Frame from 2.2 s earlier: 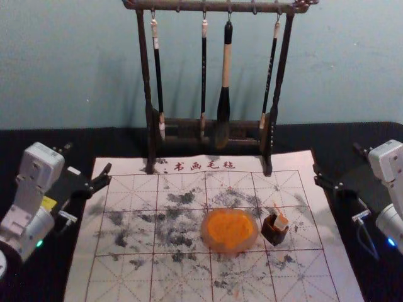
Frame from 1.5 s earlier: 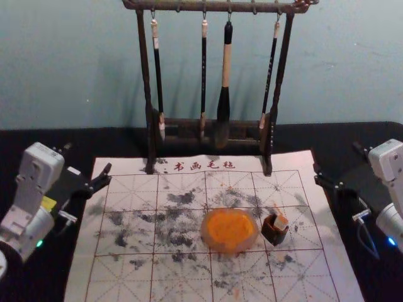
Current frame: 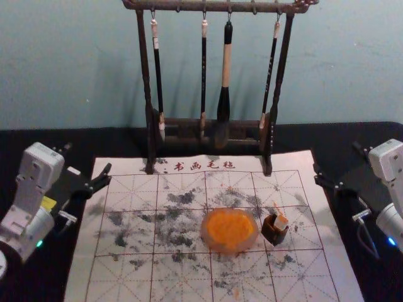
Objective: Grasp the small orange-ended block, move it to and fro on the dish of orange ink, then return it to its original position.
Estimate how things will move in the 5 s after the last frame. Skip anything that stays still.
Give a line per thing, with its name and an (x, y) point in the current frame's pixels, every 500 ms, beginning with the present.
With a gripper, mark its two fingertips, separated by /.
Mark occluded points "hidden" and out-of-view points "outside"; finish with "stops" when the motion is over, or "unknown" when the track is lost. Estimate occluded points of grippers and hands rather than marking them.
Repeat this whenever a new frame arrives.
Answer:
robot's right gripper: (317, 164)/(354, 144) (316, 161)/(353, 140) (295, 195)/(326, 167) (277, 229)/(304, 198) (273, 233)/(299, 204) (271, 232)/(297, 204) (271, 231)/(297, 204) (273, 228)/(293, 206) (280, 221)/(288, 213) (284, 219)/(287, 216) (284, 219)/(287, 216)

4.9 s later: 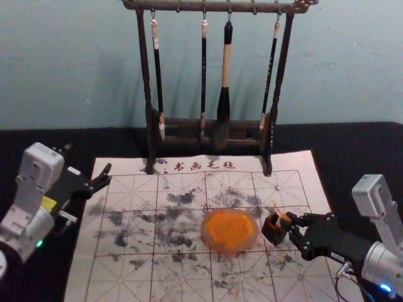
small orange-ended block: (280, 225) (280, 222) (280, 209) (268, 207) (248, 217) (228, 227) (226, 224) (229, 219) (237, 216) (240, 217) (238, 222)
robot's right gripper: (284, 219)/(287, 216) (285, 216)/(287, 214) (288, 203)/(291, 200) (271, 198)/(274, 194) (243, 222)/(245, 218) (229, 223)/(231, 219) (225, 219)/(227, 215) (229, 212)/(231, 209) (240, 206)/(242, 202) (245, 211)/(247, 208) (240, 218)/(242, 214)

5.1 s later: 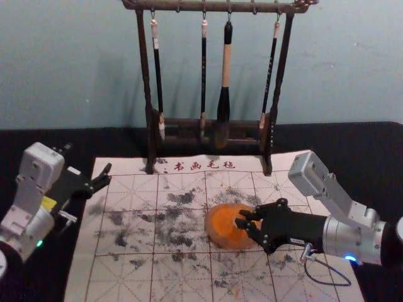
small orange-ended block: (238, 223) (230, 221) (230, 213) (237, 207) (239, 210) (237, 213) (231, 210) (237, 204) (242, 207) (236, 212) (233, 209)
robot's right gripper: (239, 218)/(241, 215) (231, 216)/(233, 213) (229, 207)/(231, 204) (237, 200)/(239, 196) (243, 202)/(245, 199) (238, 208)/(240, 204) (230, 205)/(232, 201) (237, 196)/(239, 192) (244, 199)/(246, 196) (237, 206)/(239, 203) (233, 204)/(235, 200)

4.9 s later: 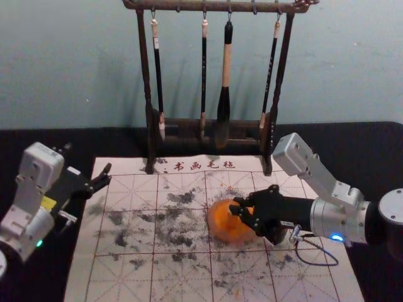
small orange-ended block: (232, 210) (240, 205) (252, 201) (265, 198) (274, 205) (281, 214) (279, 217) (277, 219) (277, 221) stops
robot's right gripper: (233, 205)/(235, 202) (240, 197)/(242, 193) (246, 197)/(248, 194) (264, 188)/(266, 185) (282, 195)/(285, 192) (285, 205)/(287, 202) (282, 210)/(285, 207) (280, 213)/(283, 210) (279, 215)/(281, 212) (278, 215)/(281, 211) (271, 221)/(285, 204)

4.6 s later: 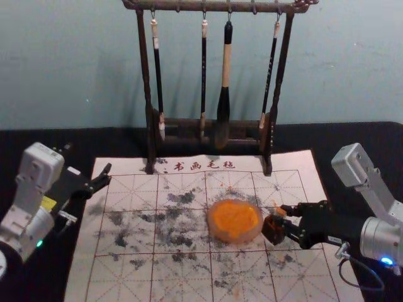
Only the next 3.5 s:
robot's right gripper: (277, 216)/(282, 210) (270, 222)/(286, 203) (267, 227)/(290, 199) (269, 207)/(295, 179) (317, 170)/(355, 150) (328, 190)/(367, 174) stops

